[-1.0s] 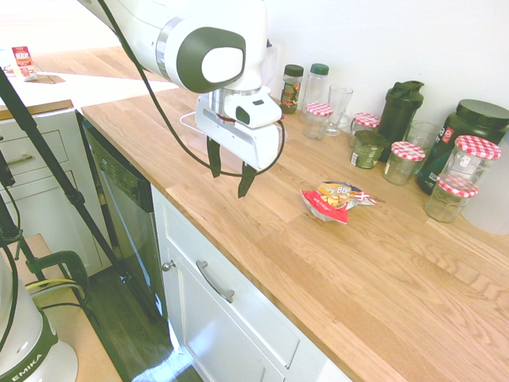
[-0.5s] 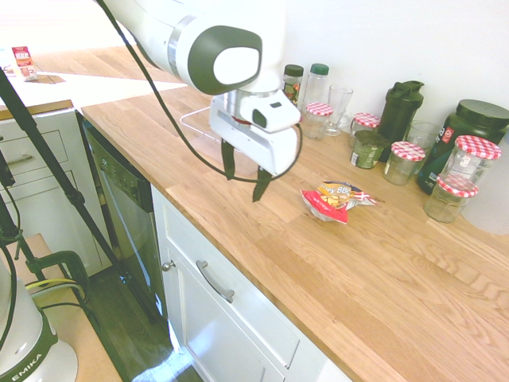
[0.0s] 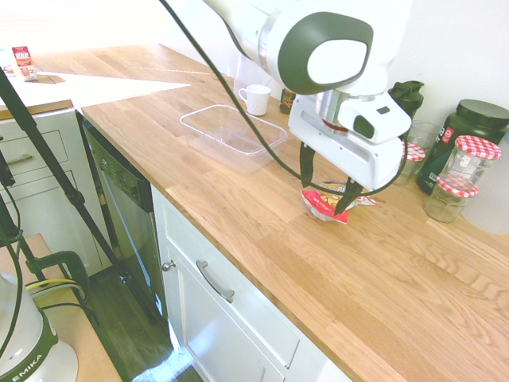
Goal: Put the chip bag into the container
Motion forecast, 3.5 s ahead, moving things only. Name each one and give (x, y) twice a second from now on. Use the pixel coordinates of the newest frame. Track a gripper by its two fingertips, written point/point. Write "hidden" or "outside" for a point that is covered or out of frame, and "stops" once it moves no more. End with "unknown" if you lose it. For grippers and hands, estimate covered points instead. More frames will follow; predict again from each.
red and silver chip bag: (336, 201) (336, 201) (339, 204) (334, 196) (311, 164) (288, 133) (264, 122) (240, 122)
gripper: (340, 211)/(310, 186) (357, 218)/(328, 195) (353, 216)/(329, 197) (345, 214)/(331, 203) (330, 184)/(329, 183) (291, 124)/(291, 124) (236, 72)/(236, 72) (232, 101)/(232, 101)

